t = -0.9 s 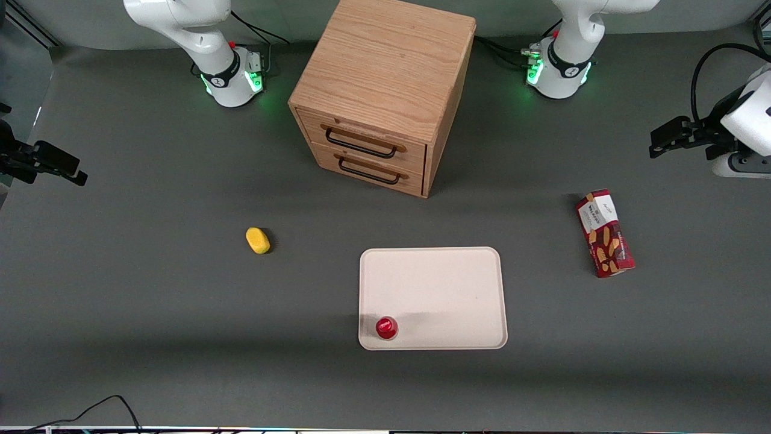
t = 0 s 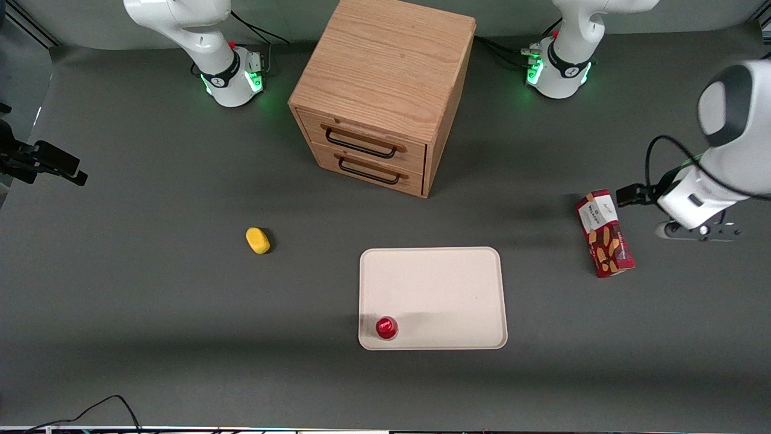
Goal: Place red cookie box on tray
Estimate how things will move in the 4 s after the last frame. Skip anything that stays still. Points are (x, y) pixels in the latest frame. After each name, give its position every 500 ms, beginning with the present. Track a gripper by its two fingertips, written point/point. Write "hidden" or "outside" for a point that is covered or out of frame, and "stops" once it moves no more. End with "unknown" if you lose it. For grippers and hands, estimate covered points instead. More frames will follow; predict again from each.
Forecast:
red cookie box: (605, 233) (605, 232) (605, 231) (594, 230) (542, 230) (502, 251) (485, 279) (483, 285) (482, 288)
right gripper: (619, 204)/(618, 192) (612, 216)/(618, 206) (605, 228)/(619, 220) (588, 238)/(609, 232) (536, 240)/(558, 232) (495, 261)/(515, 253) (477, 287)/(497, 280) stops

